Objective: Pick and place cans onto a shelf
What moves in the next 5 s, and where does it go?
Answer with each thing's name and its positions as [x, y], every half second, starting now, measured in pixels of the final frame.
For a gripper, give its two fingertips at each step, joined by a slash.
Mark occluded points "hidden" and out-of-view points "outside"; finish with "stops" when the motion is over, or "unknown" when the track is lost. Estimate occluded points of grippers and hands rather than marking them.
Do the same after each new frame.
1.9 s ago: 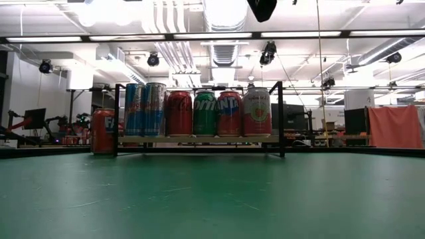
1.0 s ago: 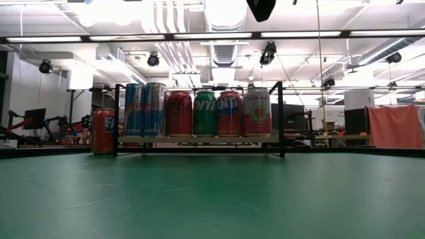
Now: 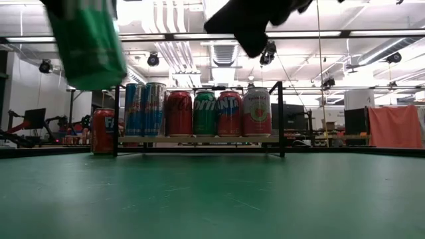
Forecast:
green Sprite can: [85, 34] [101, 43] [109, 46] [117, 49] [128, 53] [141, 59] [172, 70] [190, 76] [209, 81] [204, 92] [204, 98]
robot's left gripper: [109, 19]/[64, 13] [132, 31]/[89, 35] [134, 33]/[87, 37] [145, 25]/[102, 30] [146, 26]/[102, 31] [145, 23]/[104, 31] outside outside [167, 28]/[166, 26] [167, 33]/[168, 32] [162, 29]/[166, 34]
robot's right gripper: [210, 25]/[210, 25] [184, 47]/[184, 47] [165, 9]/[167, 27] [141, 34]/[153, 59] [113, 53]/[129, 68] [139, 72]/[152, 83] [180, 80]/[188, 84] [179, 69]/[193, 79] [196, 82]/[214, 89] [191, 100]/[211, 106] [190, 106]/[210, 111]

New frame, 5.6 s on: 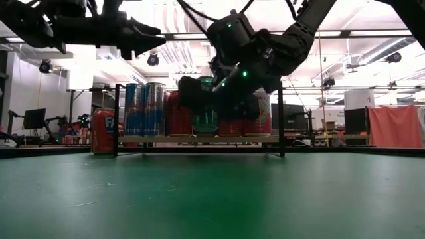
robot's left gripper: [160, 31]/[164, 40] [160, 30]/[164, 39] [160, 30]/[164, 39] [159, 29]/[164, 38] [160, 29]/[164, 39] [160, 30]/[164, 39] [160, 30]/[164, 40] [160, 31]/[164, 40] [160, 31]/[164, 40] [152, 10]/[152, 14] outside
robot's right gripper: [193, 111]/[214, 115] [195, 113]/[216, 116] [198, 114]/[219, 117] [191, 121]/[212, 123] [192, 121]/[213, 122] [190, 121]/[215, 122] [189, 119]/[215, 120] [190, 112]/[215, 112] [189, 93]/[214, 94] [179, 53]/[199, 63] [197, 73]/[200, 74]

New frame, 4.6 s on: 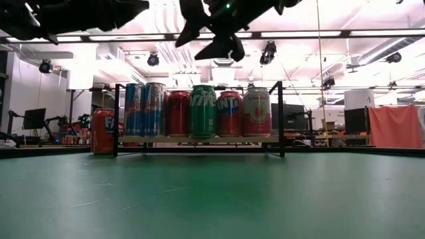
robot's left gripper: [148, 5]/[149, 8] outside outside/[143, 1] outside/[143, 1] outside/[143, 1] [143, 1]/[143, 0] [156, 12]/outside [127, 43]/[136, 42] [101, 71]/[109, 72] [95, 86]/[107, 89] [98, 89]/[112, 91]
robot's right gripper: [178, 48]/[195, 59] [198, 75]/[199, 75] [199, 84]/[199, 84] [203, 88]/[203, 88] [204, 89]/[205, 89] [209, 66]/[209, 66] [236, 21]/[236, 21] [240, 22]/[240, 22] stops

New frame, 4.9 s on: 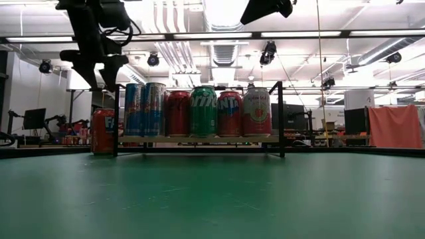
orange Fanta can: [104, 131] [104, 131] [104, 131] [104, 131] [104, 131] [104, 131] [105, 131] [104, 131] [102, 131] [102, 123] [111, 85]
robot's left gripper: [96, 89]/[112, 91] [104, 93]/[105, 96] [111, 92]/[107, 94] [101, 93]/[96, 99] [103, 104]/[97, 106] [108, 110]/[102, 113] [108, 112]/[103, 114] [106, 113]/[101, 115] [107, 116]/[102, 119] [103, 113]/[99, 115] [109, 74]/[109, 75]

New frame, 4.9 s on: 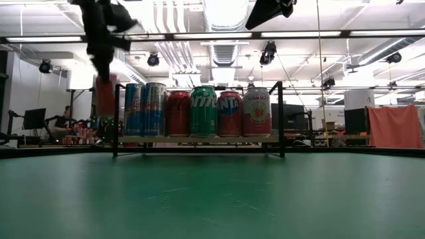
orange Fanta can: [107, 96] [129, 41] [152, 16] [182, 6] [196, 18] [205, 20] [207, 25] [213, 33] [221, 51] [231, 77] [244, 87]
robot's left gripper: [107, 84]/[106, 85] [122, 34]/[121, 31] outside outside outside outside outside outside [169, 2]/outside [164, 17]/[161, 12] [164, 33]/[162, 29]
robot's right gripper: [247, 28]/[247, 28] [245, 27]/[245, 27] [234, 8]/[234, 8] outside/[227, 10] outside/[210, 24] outside/[197, 20] [198, 8]/[202, 27] [203, 20]/[209, 35] [210, 39]/[218, 53] [220, 66]/[230, 77] [234, 76]/[244, 87]

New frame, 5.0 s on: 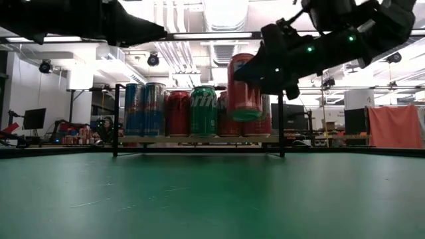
orange Fanta can: [244, 87] [245, 83] [237, 88] [229, 93] [230, 97] [231, 99] [232, 107] [229, 106] [230, 108] stops
robot's left gripper: [164, 33]/[162, 29] [174, 43]/[172, 41] [181, 56]/[179, 54] [178, 66]/[177, 64] [179, 70]/[179, 68] [181, 83]/[182, 82] [184, 84]/[186, 83] [184, 92]/[186, 91] [184, 92]/[186, 92] [184, 93]/[186, 93] [184, 97]/[186, 96]
robot's right gripper: [234, 76]/[244, 87] [235, 71]/[245, 83] [226, 84]/[239, 94] [217, 85]/[232, 93] [220, 90]/[235, 96] [221, 92]/[237, 97] [221, 99]/[237, 103] [219, 97]/[235, 101] [220, 101]/[237, 106] [223, 101]/[240, 106] [223, 100]/[241, 104]

